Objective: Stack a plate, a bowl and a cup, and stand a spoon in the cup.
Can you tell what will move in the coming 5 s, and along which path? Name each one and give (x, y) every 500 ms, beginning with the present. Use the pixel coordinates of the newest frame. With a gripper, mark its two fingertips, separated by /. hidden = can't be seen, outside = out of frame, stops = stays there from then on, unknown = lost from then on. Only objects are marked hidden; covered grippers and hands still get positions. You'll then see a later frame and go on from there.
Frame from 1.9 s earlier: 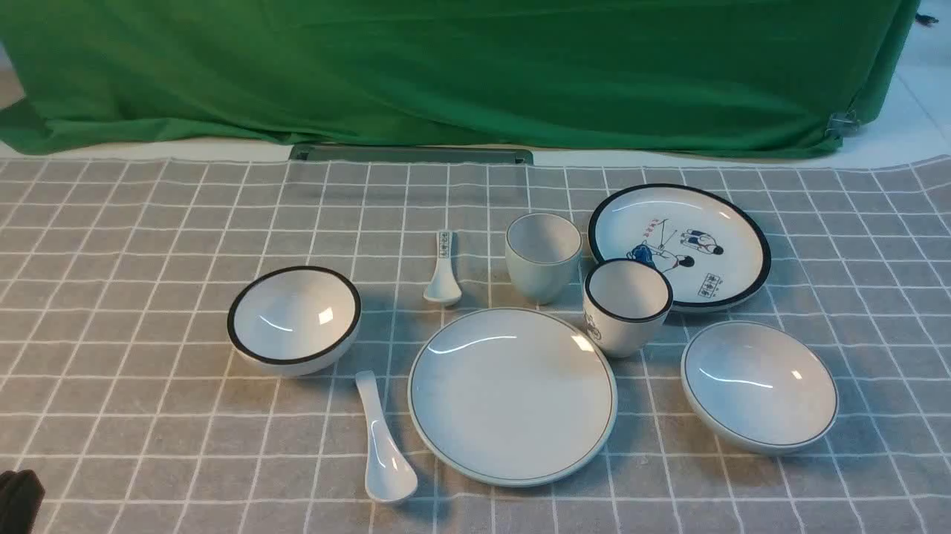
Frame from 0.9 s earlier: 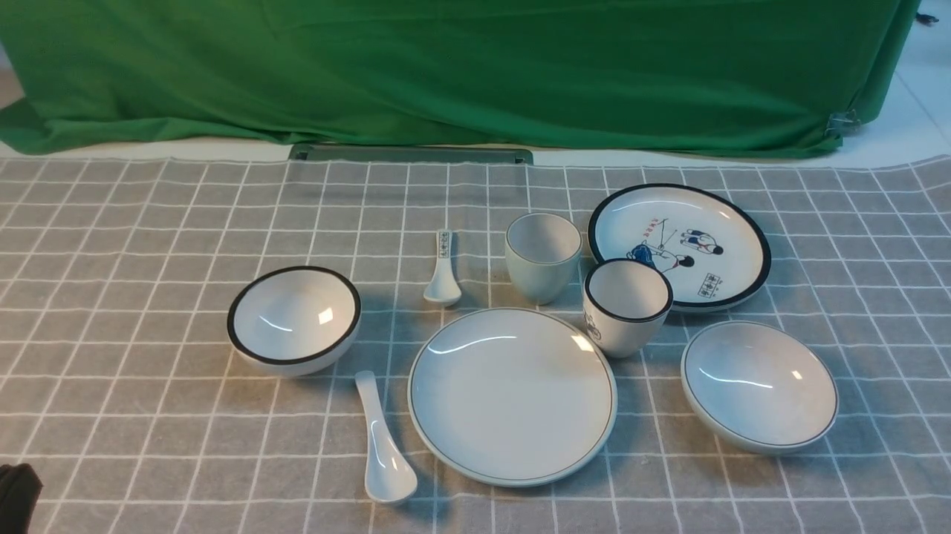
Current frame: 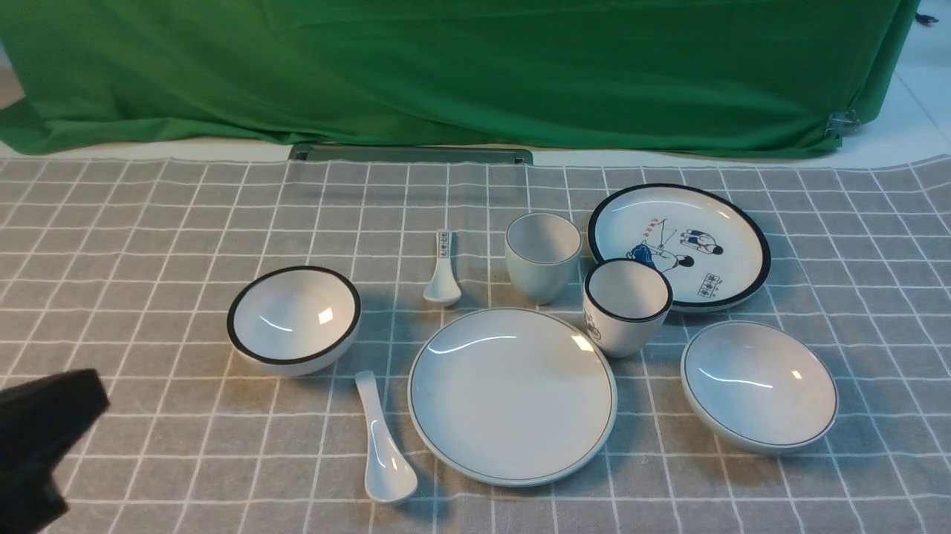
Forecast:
white bowl with thin rim line: (759, 386) (759, 386) (759, 386) (759, 386) (759, 386) (759, 386) (725, 376) (563, 350) (530, 363) (511, 372) (511, 372)
robot's left gripper: (44, 374)/(47, 374) (282, 373)/(284, 374) (300, 345)/(302, 347) (276, 300)/(277, 302) (201, 305)/(203, 307) (193, 334)/(195, 336) (188, 340)/(190, 343) stops
robot's right gripper: outside outside outside outside (773, 369)/(798, 357) (684, 452)/(724, 419) (707, 429)/(715, 420) (485, 391)/(491, 383) (469, 410)/(475, 399) (444, 422)/(483, 370) (531, 217)/(560, 196)

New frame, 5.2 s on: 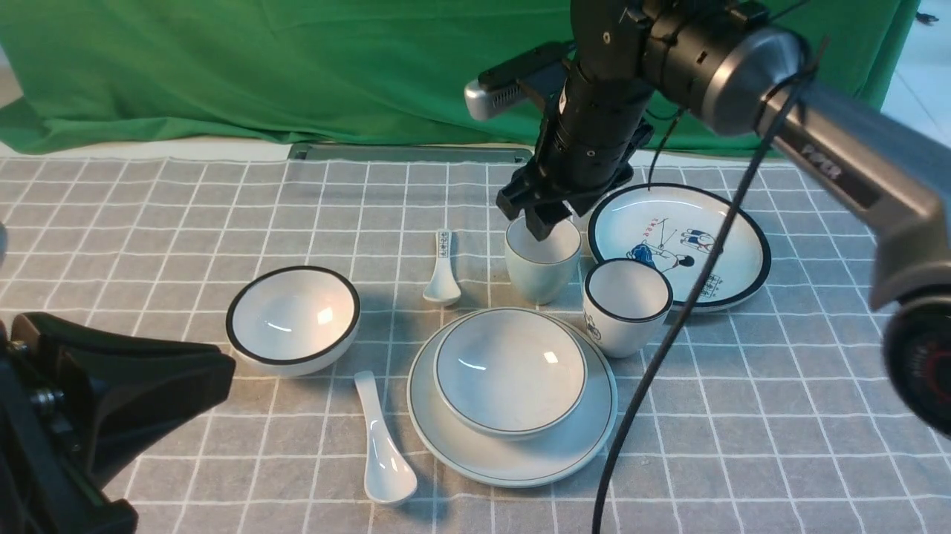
plain white cup: (542, 257) (542, 257) (530, 244) (517, 249) (528, 338) (525, 344) (520, 348) stops
robot's left gripper: (185, 341)/(187, 343) (185, 343)/(187, 345) (178, 347)/(180, 349) (174, 346)/(176, 349) (174, 348)/(176, 350) (174, 347)/(176, 349) (174, 346)/(176, 349) (242, 416)/(244, 417) (357, 453)/(359, 454) (357, 409)/(380, 413) (347, 385)/(387, 391)
robot's right gripper: (534, 227)/(572, 203) (503, 259)/(541, 237) (520, 258)/(527, 254) (469, 305)/(476, 297) (490, 363)/(496, 356) (482, 368)/(490, 360) (465, 369)/(491, 348) (546, 277)/(557, 267) (774, 374)/(780, 367) (809, 382)/(819, 370) (809, 386)/(821, 371)

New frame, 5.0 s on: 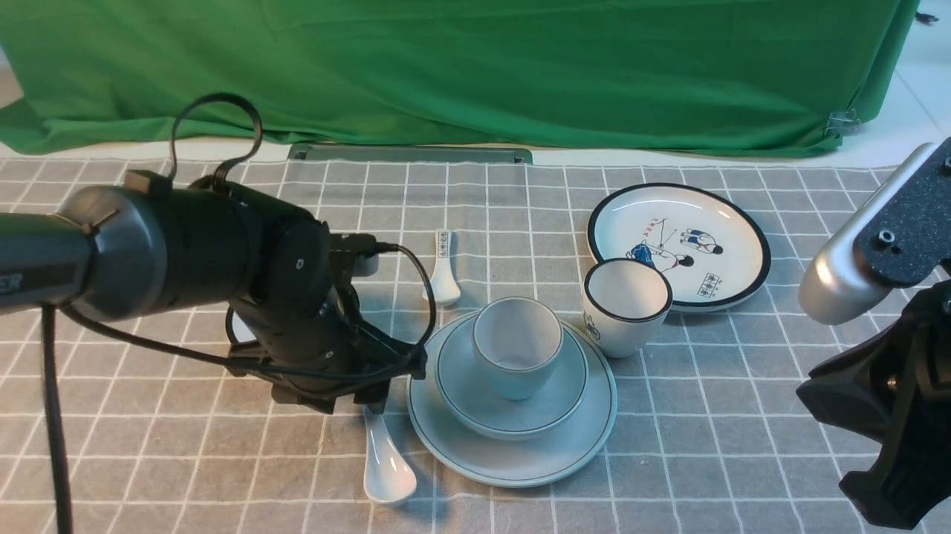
large plain white spoon: (385, 442) (383, 444) (340, 497) (460, 337) (536, 255) (534, 294) (531, 312) stops
robot's left gripper: (347, 385)/(387, 391) (360, 390)/(398, 395) (366, 428)/(379, 431) (510, 185)/(525, 192) (582, 213)/(595, 221) (588, 242)/(601, 251) (551, 245)/(601, 280) (404, 229)/(407, 231) (171, 425)/(172, 426) (217, 517)/(218, 518) (218, 526)/(220, 527)
robot's right gripper: (809, 386)/(821, 371) (807, 386)/(821, 369) (807, 387)/(822, 368) (890, 382)/(908, 363) (905, 441)/(923, 423) (903, 438)/(921, 419) (903, 434)/(921, 416) outside outside outside outside

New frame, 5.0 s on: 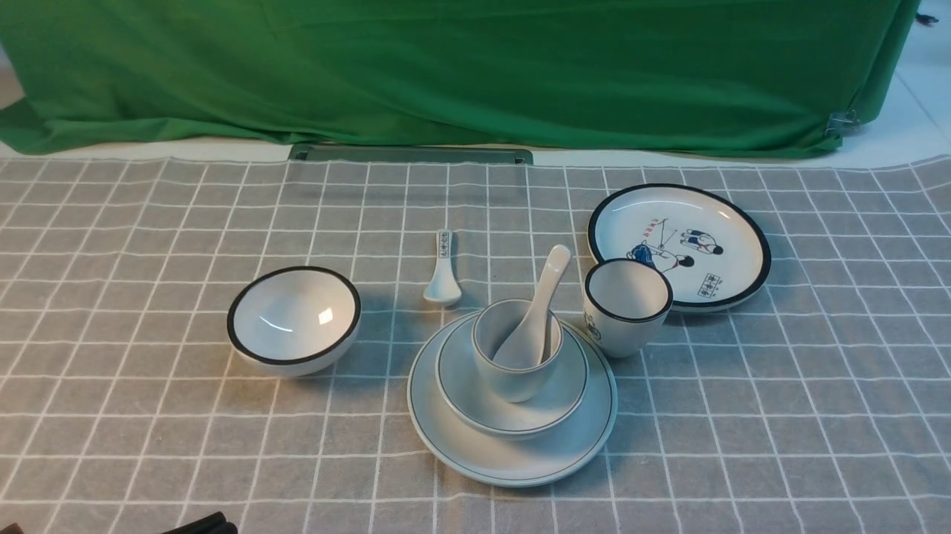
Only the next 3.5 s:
robot's left gripper: (218, 526)/(220, 527) (218, 526)/(220, 527) (218, 526)/(220, 527) (218, 526)/(220, 527) (99, 427)/(101, 428) outside stops

